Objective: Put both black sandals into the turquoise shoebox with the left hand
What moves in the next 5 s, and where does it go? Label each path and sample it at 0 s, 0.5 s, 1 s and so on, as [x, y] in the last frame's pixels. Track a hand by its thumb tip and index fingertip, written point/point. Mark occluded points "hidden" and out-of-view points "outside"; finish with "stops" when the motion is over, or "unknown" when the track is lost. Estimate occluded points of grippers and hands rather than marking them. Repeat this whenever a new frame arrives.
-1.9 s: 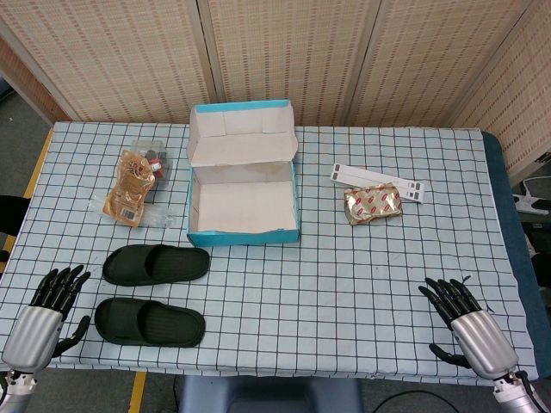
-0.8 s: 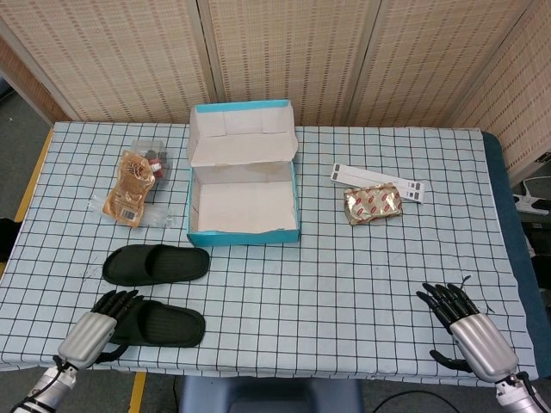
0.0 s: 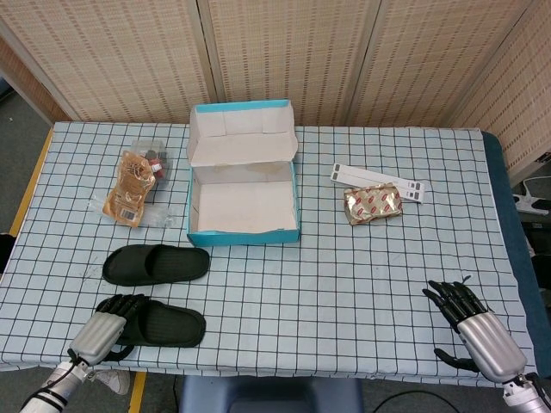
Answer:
black sandal: [150, 323] [150, 323] [150, 321] [148, 318] [150, 297] [188, 239] [220, 187] [241, 174] [246, 184] [242, 198] [234, 202]
turquoise shoebox: [244, 175] [244, 175] [244, 175] [244, 175] [244, 175] [244, 175] [244, 175] [244, 175] [243, 175] [241, 175] [232, 174]
orange spouted pouch: [130, 188] [131, 190] [141, 201] [148, 198] stops
left hand: [133, 345]/[150, 298] [135, 344]/[152, 298] [135, 342]/[151, 299] [132, 340]/[147, 296] [134, 322]/[145, 274] [164, 271]/[182, 214] [195, 219]/[213, 162] [216, 204]/[234, 150] [224, 209]/[240, 162] [223, 220]/[238, 177] [221, 224]/[231, 180]
right hand: [435, 350]/[423, 290] [435, 350]/[423, 290] [435, 350]/[423, 290] [435, 350]/[423, 290] [433, 351]/[421, 291] [432, 345]/[420, 285] [435, 337]/[424, 278] [435, 336]/[425, 277] [435, 336]/[424, 279] [434, 340]/[423, 282] [434, 341]/[422, 283]

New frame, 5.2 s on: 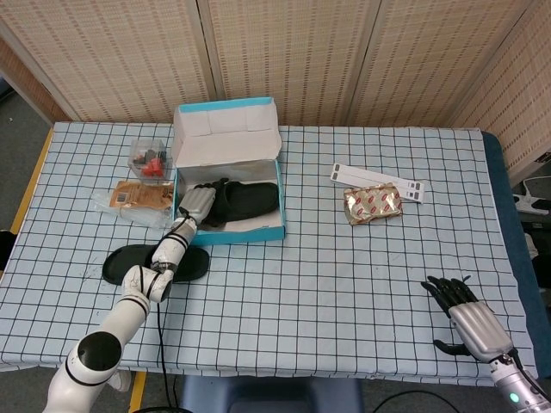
black sandal: [231, 203] [228, 203] [247, 214] [242, 217] stops
black sandal: [156, 264] [156, 264] [156, 267] [155, 269] [154, 270] [154, 270] [154, 270] [155, 269] [157, 267] [153, 278] [157, 281]
turquoise shoebox: [228, 173] [226, 173] [248, 186] [242, 189] stops
left hand: [220, 225]/[228, 180] [220, 227]/[230, 182] [227, 237]/[247, 191] [220, 239]/[239, 192] [216, 241]/[236, 192] [181, 261]/[201, 209] [135, 292]/[152, 242] [143, 293]/[157, 248] [149, 287]/[162, 244] [140, 298]/[155, 259] [142, 303]/[159, 260]
right hand: [434, 342]/[421, 283] [434, 342]/[421, 283] [433, 344]/[420, 286] [432, 349]/[418, 290] [432, 350]/[418, 291] [430, 353]/[414, 293] [428, 356]/[410, 296] stops

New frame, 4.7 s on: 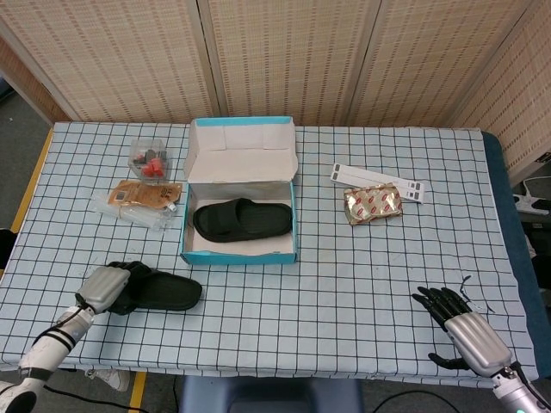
black sandal: [242, 220] [242, 220] [242, 220] [242, 220] [241, 220] [239, 219] [234, 225] [231, 229] [225, 230] [229, 229] [230, 224]
black sandal: [148, 289] [164, 276] [207, 229] [236, 220] [246, 223] [243, 232] [236, 244] [228, 251] [222, 259] [227, 259] [228, 254]
turquoise shoebox: [240, 192] [240, 192] [240, 192] [240, 192] [240, 192] [238, 191] [234, 197] [230, 202] [225, 202] stops
left hand: [134, 308]/[151, 269] [146, 300]/[165, 253] [173, 257]/[202, 206] [204, 245]/[236, 199] [220, 244]/[250, 199] [218, 249]/[246, 205] [211, 257]/[238, 215] [204, 263]/[232, 224] [204, 268]/[229, 234] [209, 269]/[233, 235] [198, 262]/[223, 219]

